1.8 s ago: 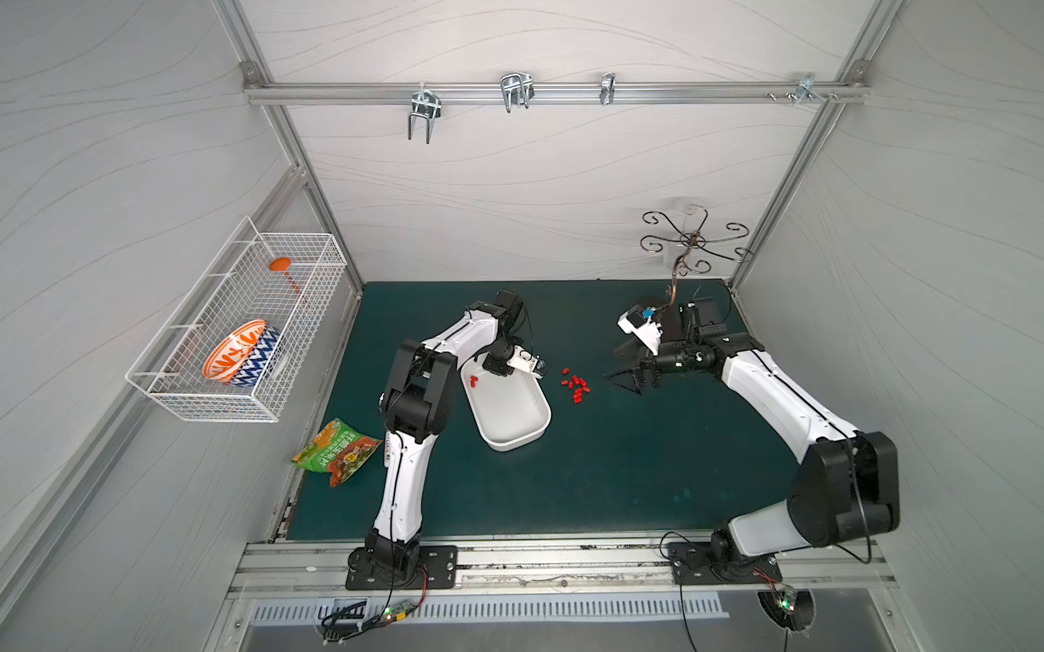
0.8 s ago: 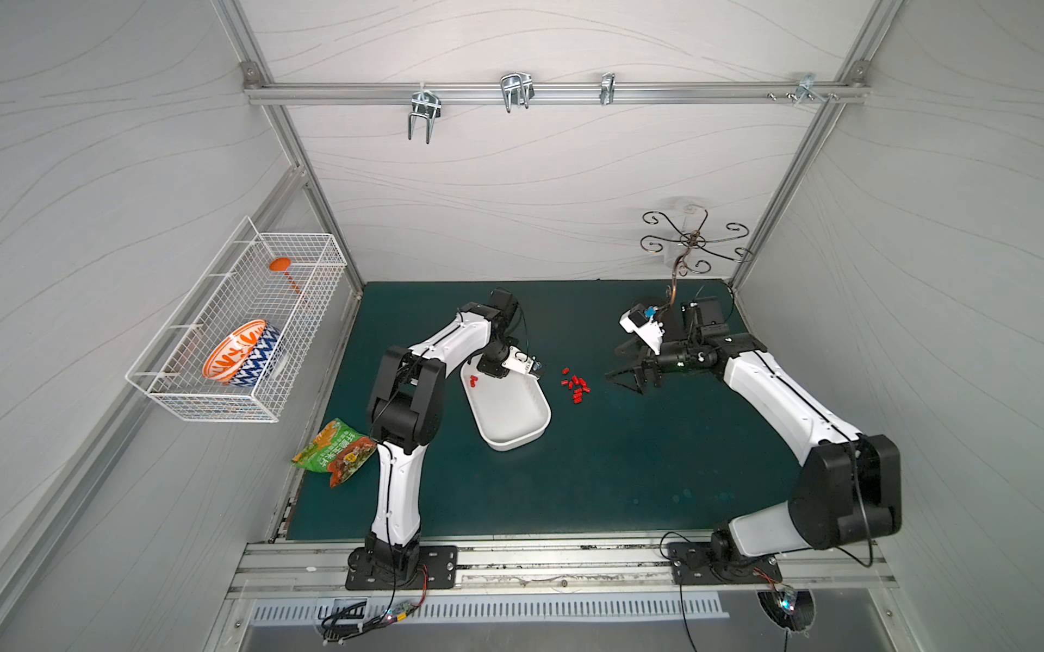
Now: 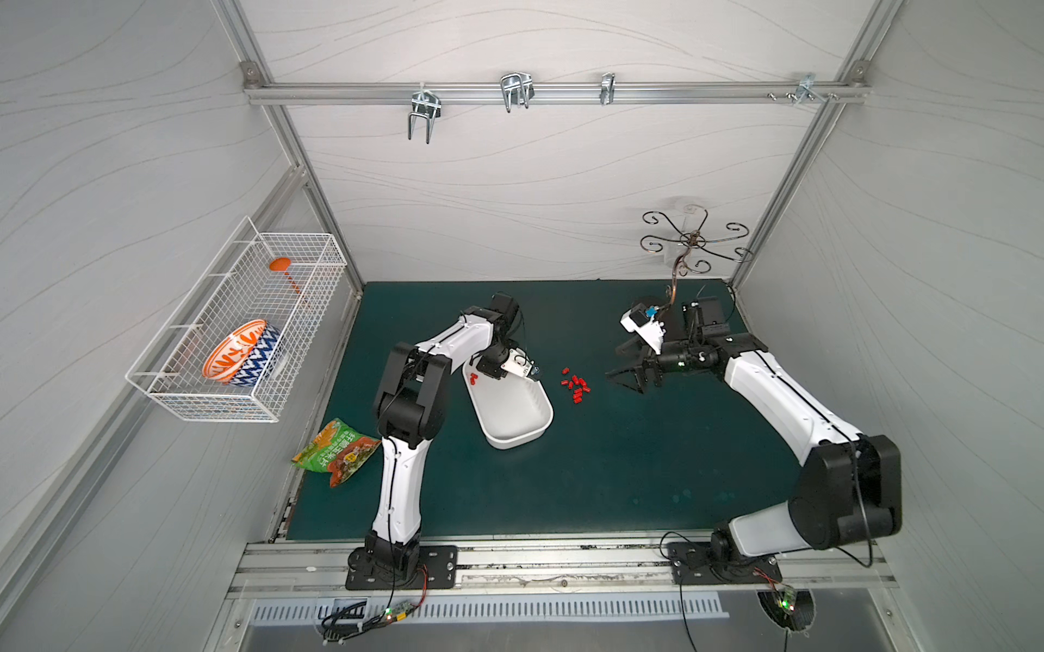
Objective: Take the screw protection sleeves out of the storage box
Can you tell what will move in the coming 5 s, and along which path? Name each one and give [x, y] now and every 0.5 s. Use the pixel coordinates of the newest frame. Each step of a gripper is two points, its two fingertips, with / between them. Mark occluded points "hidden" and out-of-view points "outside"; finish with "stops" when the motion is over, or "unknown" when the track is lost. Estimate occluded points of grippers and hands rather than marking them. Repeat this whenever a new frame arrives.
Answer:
left gripper: [486, 370]/[496, 377] [486, 370]/[496, 377] [485, 372]/[493, 378] [484, 376]/[493, 383] [483, 373]/[493, 380] [485, 374]/[492, 380] [486, 377]/[489, 379] [489, 378]/[492, 379] [505, 385]/[508, 385] [534, 388]/[537, 387] [577, 393]/[581, 391]
right gripper: [607, 377]/[615, 349] [607, 377]/[615, 349] [607, 377]/[615, 349] [607, 377]/[615, 349] [607, 377]/[615, 349] [607, 376]/[616, 348] [607, 375]/[617, 347] [608, 374]/[617, 346] [610, 370]/[621, 344] [623, 376]/[636, 353] [666, 355]/[675, 347]

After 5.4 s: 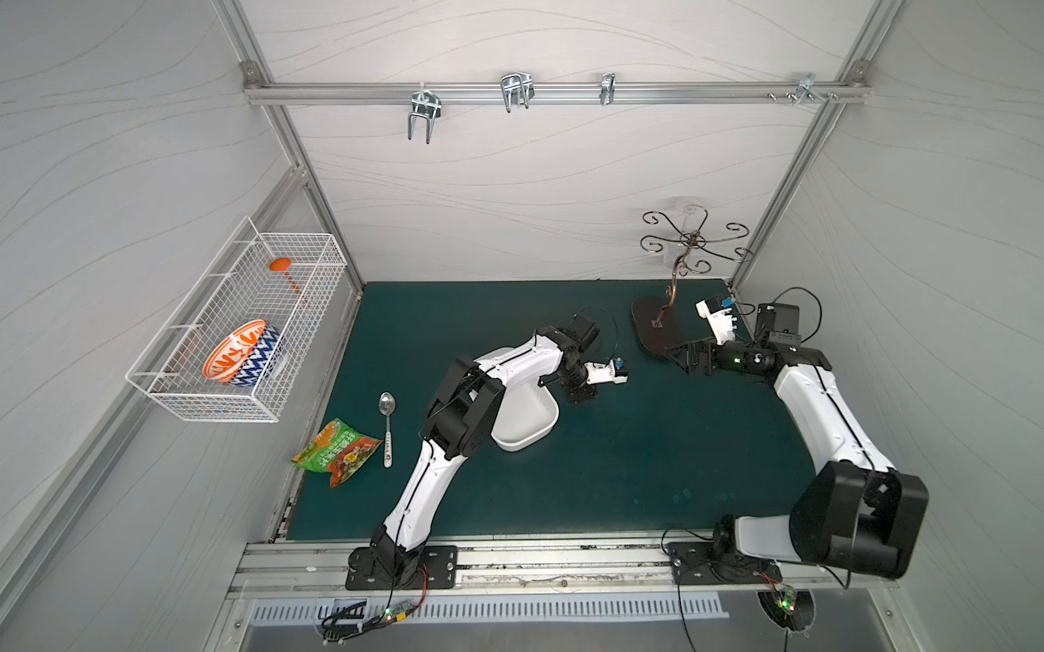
left gripper: [579, 399]/[587, 398] [573, 391]/[584, 390] [522, 443]/[533, 438] [526, 442]/[537, 436] [527, 442]/[538, 435] [507, 453]/[519, 449] [499, 459]/[512, 458] [496, 465]/[508, 465] [496, 443]/[508, 440] [495, 413]/[506, 408] [496, 398]/[507, 391]
right gripper: [666, 355]/[675, 347] [666, 355]/[675, 347] [666, 355]/[675, 347] [666, 355]/[675, 347] [662, 355]/[674, 347] [654, 358]/[666, 349] [652, 359]/[663, 349] [651, 359]/[662, 349] [626, 380]/[639, 368] [594, 406]/[609, 393] [573, 422]/[590, 407]

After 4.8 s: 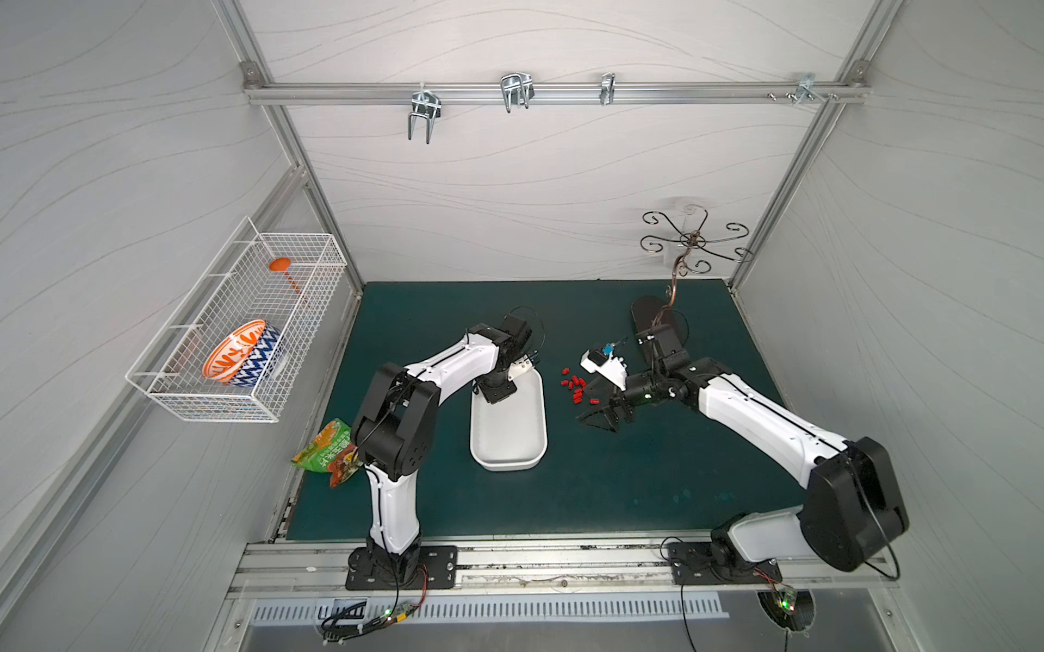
left gripper: [494, 398]/[506, 391] [496, 398]/[507, 391] [496, 400]/[506, 395] [498, 402]/[504, 399] [499, 402]/[502, 400] [500, 400]/[503, 398] [525, 390]/[528, 388] [554, 393]/[559, 389] [564, 393]/[574, 387] [551, 390]/[563, 383] [513, 401]/[525, 395]
right gripper: [577, 421]/[594, 406] [573, 422]/[590, 407] [573, 422]/[590, 407] [573, 422]/[590, 407] [574, 422]/[590, 407] [577, 420]/[593, 406] [604, 392]/[620, 370] [627, 372]/[642, 357] [633, 368]/[648, 359] [627, 370]/[642, 359] [599, 388]/[609, 364]

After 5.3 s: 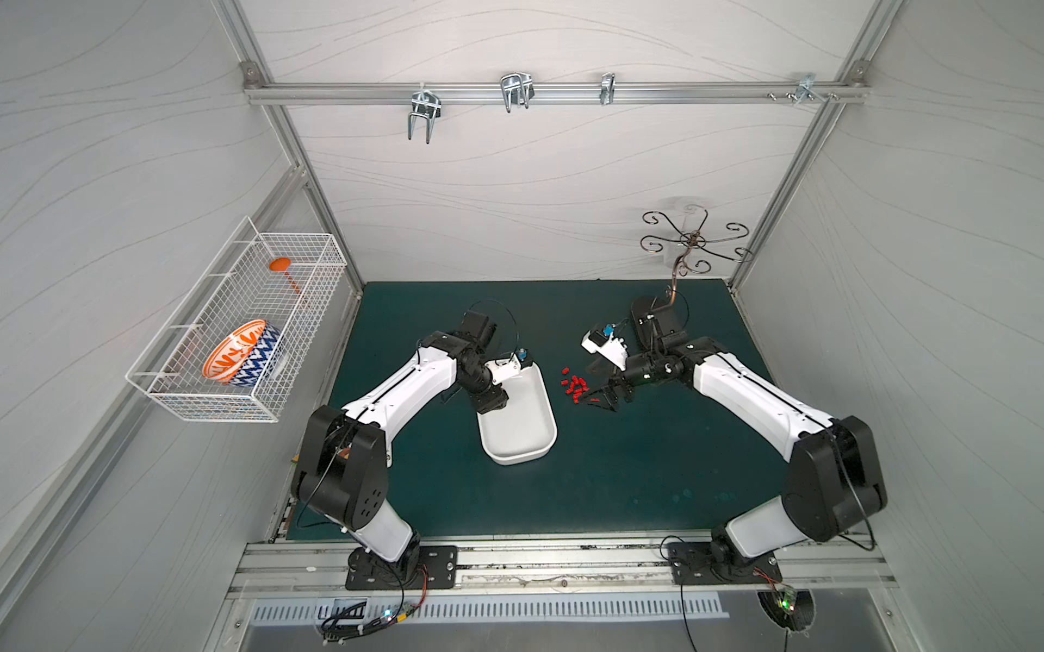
left gripper: [486, 409]/[499, 404] [485, 398]/[498, 398] [485, 394]/[496, 398] [488, 393]/[491, 394] [511, 392]/[515, 392] [548, 386]/[553, 385] [552, 381]/[563, 379] [522, 388]/[535, 381] [484, 398]/[498, 384] [454, 407]/[466, 387] [454, 416]/[455, 391]
right gripper: [579, 401]/[586, 368] [592, 388]/[600, 359] [599, 381]/[610, 354] [602, 379]/[614, 352] [613, 371]/[627, 348] [625, 362]/[641, 344] [633, 358]/[649, 340] [651, 358]/[660, 339] [671, 359]/[671, 339] [683, 365]/[677, 344] [666, 391]/[662, 367]

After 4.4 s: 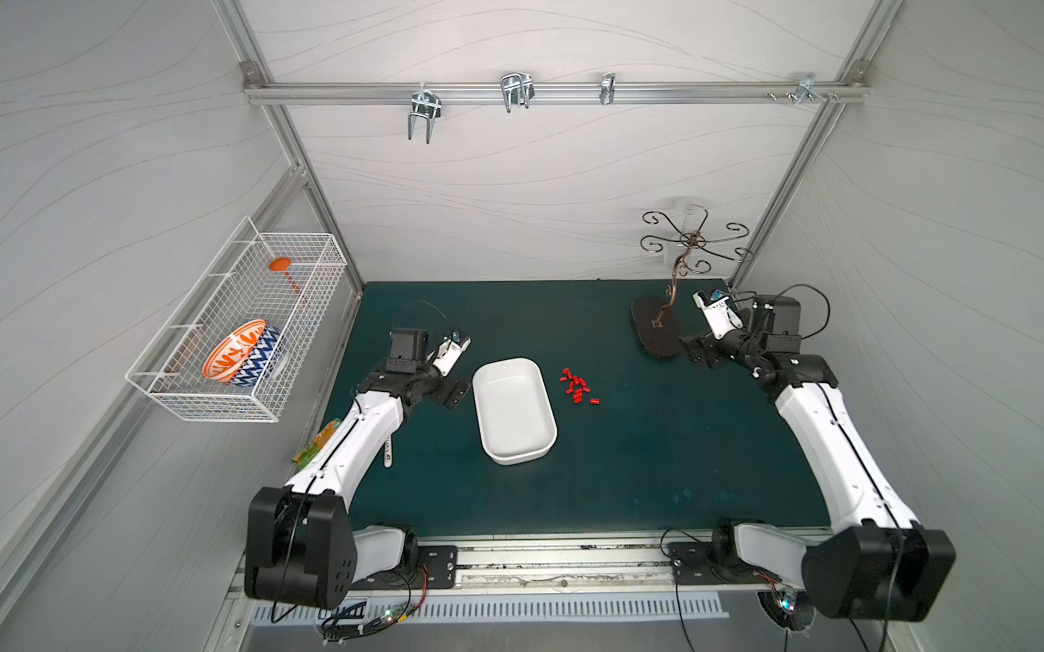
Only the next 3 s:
right gripper: [687, 360]/[680, 339] [669, 386]/[665, 362] [658, 398]/[656, 372] stops

